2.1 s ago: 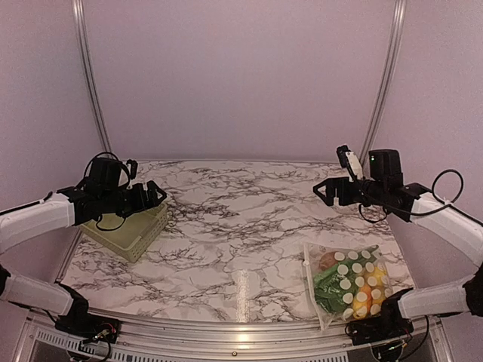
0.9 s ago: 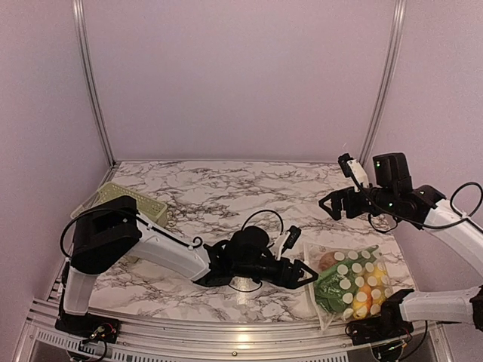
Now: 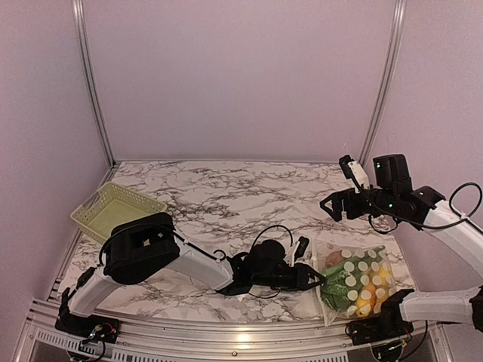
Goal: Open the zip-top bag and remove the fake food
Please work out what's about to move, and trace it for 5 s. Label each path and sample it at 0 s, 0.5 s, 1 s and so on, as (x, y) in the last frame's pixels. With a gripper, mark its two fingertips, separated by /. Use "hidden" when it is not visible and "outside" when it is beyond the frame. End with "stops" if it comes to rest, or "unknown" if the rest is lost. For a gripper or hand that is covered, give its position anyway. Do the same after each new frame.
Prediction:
clear polka-dot zip-top bag: (353, 281) (339, 273) (314, 251) (286, 244) (260, 236) (251, 221) (247, 254) (251, 260) (252, 255) (254, 253) (255, 254)
toy bok choy: (348, 282) (333, 273) (309, 251) (283, 241) (259, 232) (246, 224) (243, 253) (246, 259) (247, 255) stops
bright green toy cucumber: (350, 267) (334, 257) (313, 237) (290, 225) (272, 219) (267, 217) (257, 255) (258, 262) (260, 257) stops
dark green toy cucumber: (360, 259) (348, 250) (324, 233) (298, 225) (278, 219) (274, 224) (262, 264) (259, 277) (262, 272) (264, 271) (266, 271)
brown toy potato: (337, 260) (324, 248) (303, 223) (282, 210) (273, 200) (278, 201) (276, 251) (277, 263) (279, 260) (282, 259) (284, 259)
yellow toy lemon: (381, 277) (367, 271) (339, 259) (310, 253) (277, 253) (256, 248) (242, 276) (236, 279) (238, 276) (241, 275) (243, 275)
orange toy mango: (366, 300) (352, 295) (326, 277) (294, 269) (256, 266) (231, 250) (222, 268) (220, 266) (222, 264) (224, 266) (226, 266)
robot's left gripper: (319, 282)/(324, 281) (300, 269)/(300, 269) (282, 244)/(283, 244) (262, 217)/(263, 218) (251, 208)/(251, 209) (241, 199)/(241, 199) (235, 231)/(235, 231) (241, 224)/(241, 224) (241, 222)/(241, 226) (253, 201)/(254, 222) (272, 218)/(272, 235)
robot's right gripper: (321, 204)/(344, 196) (321, 203)/(344, 196) (317, 197)/(339, 189) (315, 189)/(335, 181) (312, 185)/(328, 174) (312, 189)/(321, 173) (300, 220)/(302, 198) (283, 242)/(283, 221) (278, 230)/(278, 230) (283, 227)/(283, 227) (284, 227)/(284, 227)

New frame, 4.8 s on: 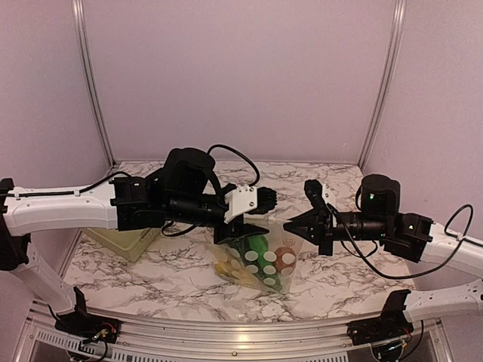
clear polka-dot zip-top bag: (255, 253) (256, 254) (258, 254) (259, 253) (262, 253) (264, 249) (261, 237) (260, 220) (258, 223) (257, 228) (253, 231)
toy bok choy: (249, 254) (251, 255) (252, 255) (254, 254) (256, 253) (257, 250) (255, 238) (255, 222) (254, 223) (254, 228) (250, 231)
bright green toy cucumber: (263, 256) (264, 257) (266, 257) (267, 256) (269, 254) (272, 252) (270, 242) (265, 227) (257, 232) (255, 237) (249, 241)
dark green toy cucumber: (266, 271) (267, 271) (268, 271) (270, 271) (272, 270) (275, 269) (274, 260) (270, 242) (264, 242) (261, 245) (256, 248)
brown toy potato: (284, 259) (286, 259) (288, 260) (289, 260) (292, 259) (295, 258) (293, 248) (290, 232) (285, 234) (284, 242) (279, 247)
yellow toy lemon: (242, 275) (244, 275) (246, 275) (247, 275) (249, 275) (252, 275) (250, 266) (251, 247) (252, 241) stops
orange toy mango: (226, 266) (228, 267) (229, 267) (230, 267) (231, 266) (232, 264) (229, 252) (232, 235) (236, 230) stops
robot's left gripper: (267, 213)/(268, 232) (277, 219)/(277, 222) (272, 212)/(273, 227) (276, 219)/(276, 223) (258, 214)/(258, 218) (223, 207)/(224, 211) (208, 199)/(209, 203) (218, 181)/(219, 184) (217, 200)/(218, 203) (220, 207)/(220, 211) (214, 210)/(214, 214)
robot's right gripper: (284, 227)/(284, 227) (285, 227)/(285, 227) (288, 227)/(288, 227) (288, 227)/(288, 227) (292, 226)/(292, 226) (298, 224)/(298, 224) (300, 218)/(300, 218) (293, 192)/(293, 192) (276, 234)/(281, 220) (259, 203)/(269, 185) (259, 218)/(260, 216)

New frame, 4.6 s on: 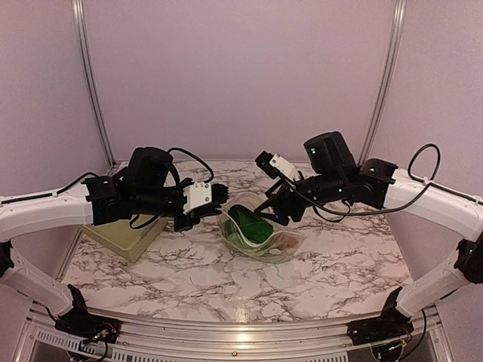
clear polka-dot zip-top bag: (257, 228) (251, 232) (245, 236) (241, 239) (240, 241) (240, 240) (234, 252) (236, 252) (244, 253) stops
toy bok choy: (254, 229) (248, 232) (242, 235) (237, 237) (235, 238) (235, 238) (229, 252) (234, 251) (242, 253) (243, 253) (247, 253)
bright green toy cucumber: (254, 238) (247, 242) (240, 246) (235, 250) (235, 251) (235, 251) (227, 267) (228, 266) (235, 269) (238, 267) (242, 266)
dark green toy cucumber: (261, 246) (254, 249) (247, 253) (243, 255) (242, 256) (242, 256) (235, 271) (237, 269) (242, 272) (246, 270) (249, 269)
brown toy potato: (285, 244) (276, 248) (268, 252) (262, 256) (260, 258) (260, 258) (254, 268) (255, 268) (262, 270) stops
yellow toy lemon: (254, 242) (252, 243) (250, 244) (249, 245) (249, 246) (249, 246) (254, 244) (255, 244) (263, 244) (265, 242) (267, 241)
robot's left gripper: (220, 209)/(220, 212) (211, 205)/(213, 217) (192, 196)/(199, 218) (220, 235)/(223, 255) (212, 261)/(211, 270) (193, 254)/(194, 267) (187, 222)/(201, 243) (205, 250)/(215, 263) (211, 263)/(213, 270) (219, 275)/(220, 282) (228, 276)/(229, 282)
robot's right gripper: (255, 212)/(266, 196) (255, 216)/(255, 216) (238, 218)/(238, 218) (230, 219)/(230, 219) (232, 217)/(232, 217) (238, 213)/(238, 213) (217, 231)/(217, 231) (224, 227)/(224, 227) (234, 230)/(234, 230) stops

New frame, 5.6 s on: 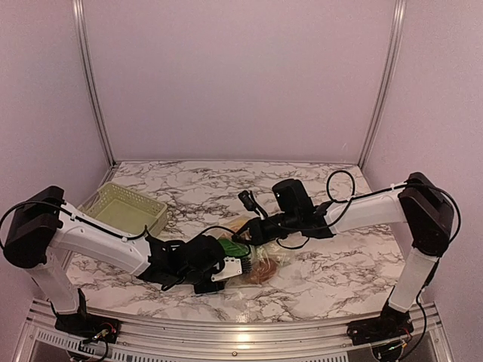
clear polka-dot zip-top bag: (251, 253) (252, 253) (252, 251) (254, 248) (256, 247) (257, 246) (257, 246) (257, 246) (258, 246) (257, 245) (248, 245)
toy bok choy: (251, 252) (254, 253) (253, 251) (254, 248) (257, 247) (257, 247) (256, 247) (256, 247) (258, 247) (255, 244) (238, 233)
bright green toy cucumber: (248, 265) (248, 266) (250, 264) (254, 260) (256, 258) (256, 258) (256, 259) (256, 259) (256, 259) (255, 259) (244, 260)
dark green toy cucumber: (252, 268) (253, 269) (255, 268) (261, 265) (265, 262) (265, 262) (264, 262) (264, 262) (264, 262) (263, 264) (252, 267)
brown toy potato: (262, 270) (260, 271) (258, 271) (257, 267) (258, 264) (259, 264) (260, 265) (260, 265) (260, 265) (258, 264) (246, 263)
yellow toy lemon: (271, 240) (272, 240) (272, 239) (274, 236) (276, 234) (278, 234) (279, 235) (279, 235) (280, 234) (277, 236) (263, 243)
robot's left gripper: (221, 263)/(224, 281) (224, 268)/(226, 283) (215, 255)/(218, 273) (218, 252)/(222, 271) (225, 247)/(229, 266) (222, 255)/(224, 274) (217, 225)/(223, 246) (221, 238)/(224, 264) (226, 238)/(227, 245) (230, 245)/(229, 246) (217, 225)/(217, 226)
robot's right gripper: (234, 238)/(234, 238) (234, 240)/(234, 240) (235, 239)/(235, 239) (236, 238)/(236, 238) (239, 234)/(239, 234) (240, 232)/(240, 232) (238, 231)/(238, 231) (238, 231)/(238, 231) (239, 232)/(239, 232) (235, 226)/(235, 226) (235, 224)/(235, 224)

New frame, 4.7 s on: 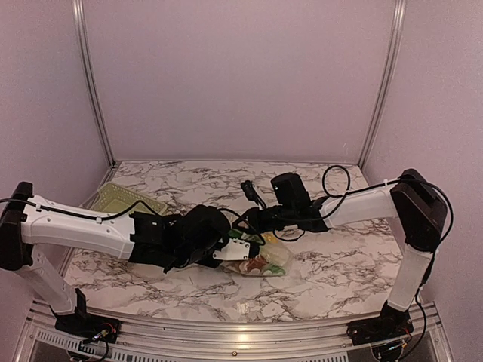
clear polka-dot zip-top bag: (252, 244) (244, 246) (239, 246) (238, 245) stops
toy bok choy: (246, 241) (231, 225) (217, 207) (199, 167) (172, 121) (142, 118) (117, 150) (114, 177) (121, 194) (123, 201) (124, 201)
bright green toy cucumber: (250, 260) (238, 260) (230, 256) (228, 253) stops
dark green toy cucumber: (258, 265) (246, 269) (240, 269) (238, 267) stops
brown toy potato: (253, 264) (241, 261) (235, 256) (250, 262) (261, 267) stops
yellow toy lemon: (267, 240) (259, 246) (255, 251) (252, 249) stops
orange toy mango: (243, 229) (234, 234) (230, 234) (230, 232) (232, 231) (232, 231) (232, 231) (232, 231) (232, 231) (232, 231) (228, 233)
robot's left gripper: (225, 236)/(225, 237) (215, 218)/(215, 219) (205, 205)/(205, 207) (169, 158)/(170, 159) (134, 121)/(136, 121) (129, 149)/(130, 148) (114, 148)/(115, 147) (118, 171)/(119, 170) (129, 189)/(130, 188) (132, 206)/(138, 200) (121, 187)/(135, 175)
robot's right gripper: (234, 225)/(234, 225) (237, 222)/(237, 222) (245, 219)/(245, 219) (246, 217)/(246, 217) (248, 218)/(248, 218) (248, 218)/(248, 218) (247, 218)/(247, 218) (247, 218)/(247, 218) (247, 218)/(247, 218) (247, 219)/(247, 219) (239, 219)/(239, 219)

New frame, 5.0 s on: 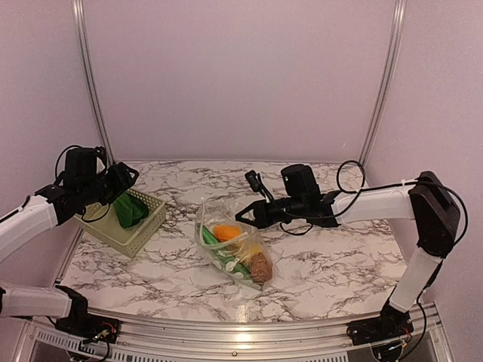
clear polka-dot zip-top bag: (234, 244) (229, 253) (232, 254) (231, 255) (228, 259) (229, 260) (232, 257) stops
bright green toy cucumber: (224, 253) (219, 261) (219, 265) (217, 264) (215, 263) (211, 253) (197, 227) (161, 185) (117, 185) (110, 198) (113, 210)
dark green toy cucumber: (235, 268) (232, 274) (229, 275) (229, 275) (225, 278) (223, 276) (224, 268) (219, 261) stops
brown toy potato: (260, 267) (256, 268) (253, 269) (250, 271) (242, 277) (243, 277) (250, 277) stops
yellow toy lemon: (249, 250) (248, 252) (248, 251) (246, 252) (245, 259) (247, 260) (253, 258) (255, 259) stops
orange toy mango: (228, 233) (220, 242) (219, 244) (219, 244) (223, 245) stops
robot's left gripper: (124, 185)/(138, 174) (171, 215)/(180, 212) (192, 247)/(202, 243) (188, 255)/(204, 248) (199, 250)/(209, 245) (199, 230)/(207, 226) (180, 195)/(188, 191) (133, 146)/(141, 142) (86, 144)/(94, 141) (88, 185)/(95, 181) (97, 200)/(112, 189)
robot's right gripper: (236, 218)/(236, 218) (219, 232)/(219, 232) (216, 231)/(216, 231) (214, 233)/(214, 233) (215, 235)/(215, 235) (222, 236)/(222, 236) (228, 235)/(228, 235) (232, 235)/(232, 235) (232, 233)/(232, 233) (232, 233)/(232, 233) (231, 228)/(231, 228)

